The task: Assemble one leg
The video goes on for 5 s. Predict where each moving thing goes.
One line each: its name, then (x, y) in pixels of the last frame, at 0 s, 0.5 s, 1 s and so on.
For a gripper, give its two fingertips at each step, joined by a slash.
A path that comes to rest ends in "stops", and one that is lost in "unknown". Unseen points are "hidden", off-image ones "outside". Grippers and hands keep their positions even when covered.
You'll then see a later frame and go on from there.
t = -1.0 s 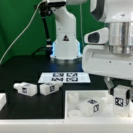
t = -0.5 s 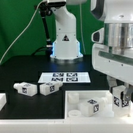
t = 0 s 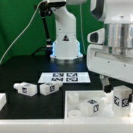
gripper: (110, 93)/(131, 101) (108, 95)/outside (110, 92)/outside (116, 94)/(132, 93) (119, 93)/(130, 93) (116, 94)/(128, 95) (116, 92)/(125, 96) (109, 89)/outside (107, 90)/outside (113, 93)/outside (113, 94)/(132, 92)

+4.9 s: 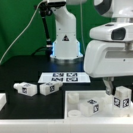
gripper: (113, 94)/(132, 92) (118, 93)/(128, 93) (117, 93)/(130, 95) (116, 93)/(127, 96) (115, 92)/(129, 96) (109, 92)/outside (111, 93)/outside (117, 95)/outside (119, 95)/(131, 92) (121, 94)/(129, 93) (117, 94)/(129, 95)

